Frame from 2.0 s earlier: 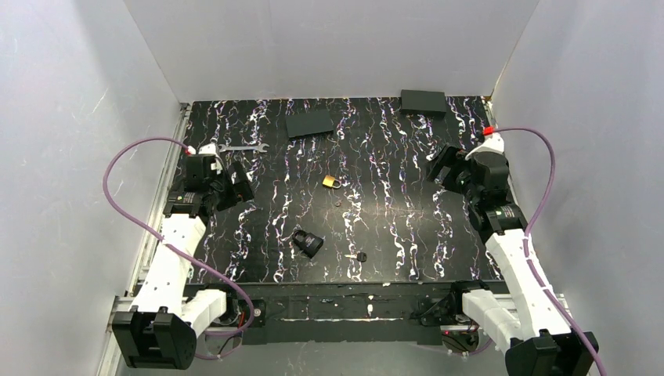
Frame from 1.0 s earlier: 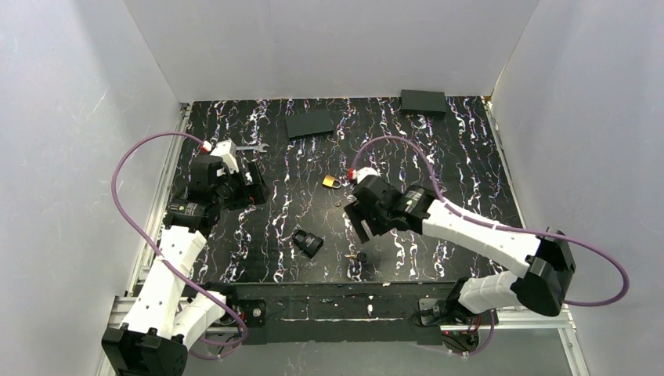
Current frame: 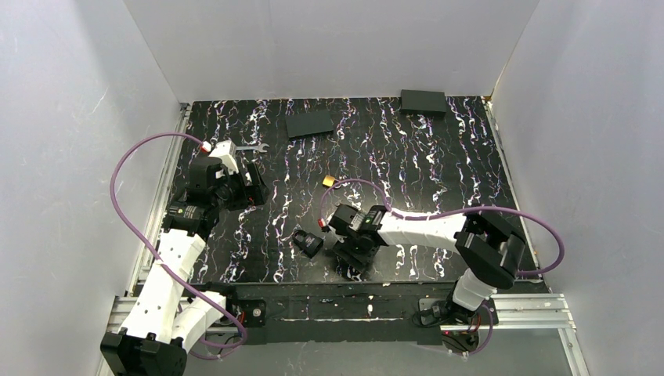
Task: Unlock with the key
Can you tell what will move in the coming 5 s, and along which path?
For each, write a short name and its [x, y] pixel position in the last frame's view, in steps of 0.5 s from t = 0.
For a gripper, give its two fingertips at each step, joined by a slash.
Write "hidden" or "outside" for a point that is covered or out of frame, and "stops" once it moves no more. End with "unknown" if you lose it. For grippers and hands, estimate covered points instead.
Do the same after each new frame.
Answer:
key with black head: hidden hidden hidden hidden [356, 257] hidden hidden hidden hidden [340, 202] [335, 198]
robot's left gripper: [244, 193]/[270, 191] [244, 193]/[269, 191] [244, 192]/[269, 191] [244, 193]/[269, 191] [244, 192]/[269, 191] [244, 193]/[269, 191] [244, 193]/[269, 191] [250, 195]/[274, 194] [279, 205]/[296, 206] [305, 198]/[321, 207] [320, 191]/[333, 203]
robot's right gripper: [357, 270]/[368, 255] [356, 267]/[364, 255] [357, 264]/[361, 259] [329, 253]/[353, 246] [336, 250]/[355, 238] [346, 259]/[359, 250] [348, 259]/[356, 254] [344, 249]/[353, 247] [337, 203]/[344, 209] [342, 193]/[346, 201] [337, 194]/[340, 202]

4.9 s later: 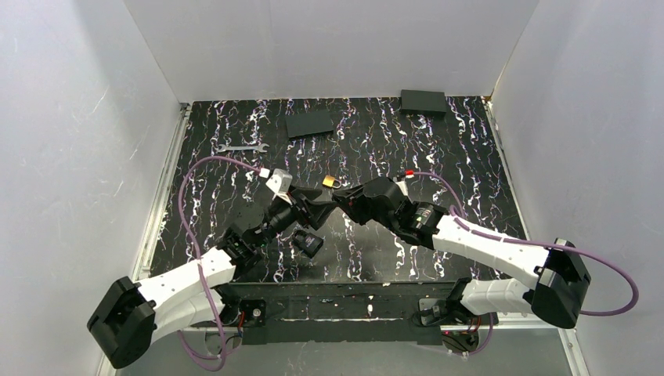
key with black head: [335, 199] [334, 195] [334, 195] [334, 194] [334, 193] [334, 192] [333, 191] [330, 189] [300, 188] [255, 209] [240, 218]
robot's left gripper: [322, 191]/[335, 203] [326, 192]/[337, 202] [325, 189]/[336, 199] [323, 187]/[336, 199] [329, 188]/[340, 199] [324, 182]/[337, 194] [329, 184]/[337, 190] [337, 187]/[337, 187] [291, 190]/[291, 190] [242, 218]/[242, 218] [236, 222]/[236, 222]
robot's right gripper: [336, 193]/[339, 201] [335, 187]/[338, 195] [336, 184]/[338, 192] [336, 185]/[338, 193] [338, 184]/[340, 193] [336, 187]/[338, 195] [333, 187]/[335, 195] [335, 184]/[337, 193] [338, 180]/[363, 186] [312, 246]/[333, 226] [305, 262]/[324, 239]

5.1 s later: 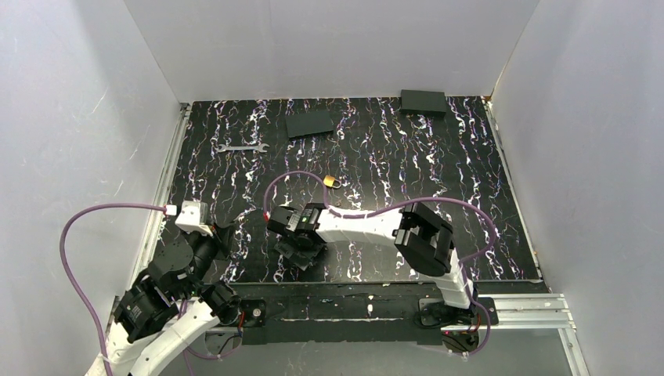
black padlock: hidden hidden [310, 240] [315, 234] [318, 233] [319, 233] [319, 232] [320, 231] [333, 222] [340, 195] [348, 177]
key with black head: [239, 219] [239, 219] [239, 219] [239, 219] [239, 219] [239, 219] [238, 219] [237, 220] [238, 223] [270, 212] [307, 195]
robot's left gripper: [236, 222]/[236, 222] [236, 223]/[236, 223] [235, 223]/[235, 223] [235, 222]/[235, 222] [235, 222]/[235, 222] [235, 222]/[235, 222] [234, 223]/[234, 223] [232, 223]/[232, 223] [237, 224]/[237, 224] [281, 204]/[281, 204] [310, 188]/[310, 188]
robot's right gripper: [306, 263]/[324, 239] [305, 255]/[321, 231] [309, 246]/[321, 228] [308, 237]/[333, 229] [297, 222]/[327, 221] [309, 229]/[337, 221] [309, 237]/[332, 228] [311, 236]/[329, 230] [328, 214]/[346, 222] [333, 174]/[338, 193] [353, 157]/[351, 180]

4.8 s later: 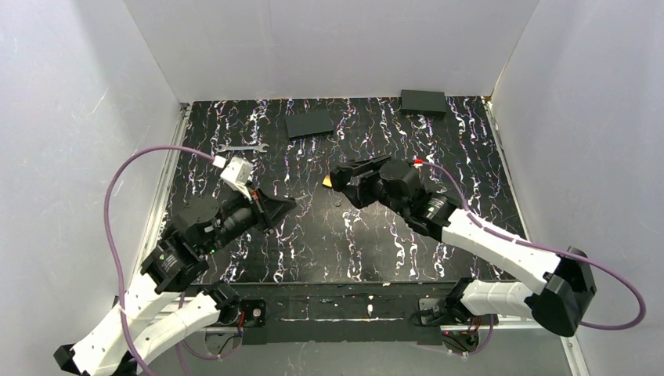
black padlock: [341, 178] [355, 176] [357, 179] stops
key with black head: [298, 203] [320, 185] [328, 184] [338, 185] [340, 186] stops
robot's left gripper: [295, 201]/[295, 201] [316, 185]/[316, 185] [326, 184]/[326, 184] [334, 186]/[334, 186] [335, 189]/[335, 189] [339, 190]/[339, 190] [340, 187]/[340, 187] stops
robot's right gripper: [339, 164]/[340, 185] [357, 162]/[355, 185] [358, 165]/[356, 188] stops

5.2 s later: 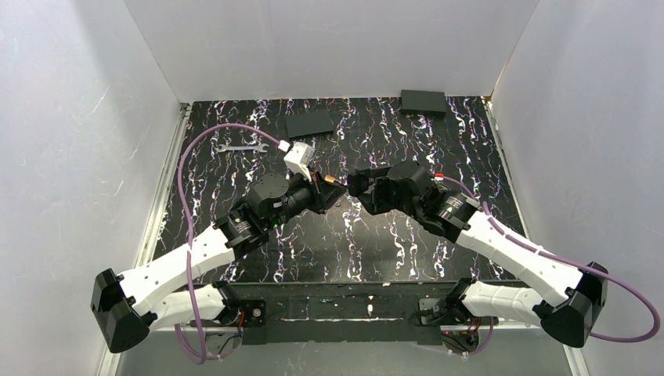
black padlock: [357, 183] [357, 183] [357, 182] [355, 187] [350, 192] [346, 192] [346, 190] [348, 189] [349, 188] [348, 191] [348, 194]
key with black head: [345, 187] [345, 187] [345, 187] [345, 192] [340, 197] [338, 198] [338, 197] [340, 195] [344, 193] [341, 198] [341, 201]
robot's left gripper: [343, 187]/[343, 187] [343, 187]/[343, 187] [343, 187]/[343, 187] [342, 192]/[342, 192] [335, 198]/[335, 198] [336, 196]/[336, 196] [337, 195]/[337, 195] [343, 192]/[343, 192] [341, 193]/[346, 194] [319, 198]/[338, 207] [316, 200]/[338, 211]
robot's right gripper: [357, 170]/[357, 193] [357, 170]/[356, 193] [357, 170]/[357, 193] [355, 176]/[356, 199] [348, 183]/[351, 205] stops

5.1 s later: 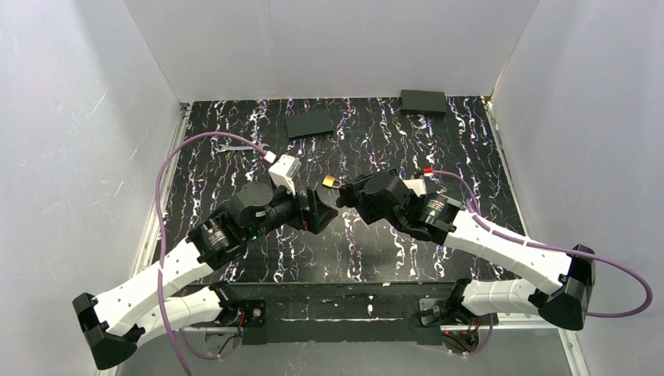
black padlock: [349, 194] [348, 190] [348, 186] [348, 182] [347, 178] [347, 173] [345, 174] [345, 176] [346, 176] [344, 174] [338, 177]
key with black head: [341, 201] hidden hidden hidden hidden hidden hidden hidden [331, 193] [328, 191] [324, 194]
robot's left gripper: [314, 199]/[336, 211] [333, 197]/[353, 204] [346, 192]/[351, 193] [342, 192]/[347, 193] [339, 191]/[344, 191] [337, 188]/[340, 187] [339, 184]/[342, 184] [334, 186]/[342, 186] [319, 193]/[332, 194] [309, 198]/[320, 202] [324, 197]/[331, 201]
robot's right gripper: [348, 181]/[355, 201] [347, 181]/[355, 200] [346, 178]/[354, 197] [355, 164]/[366, 187] [356, 181]/[367, 187] [346, 180]/[350, 180] [347, 174]/[347, 174] [343, 177]/[344, 177] [346, 176]/[348, 178] [348, 171]/[350, 174] [343, 172]/[344, 175]

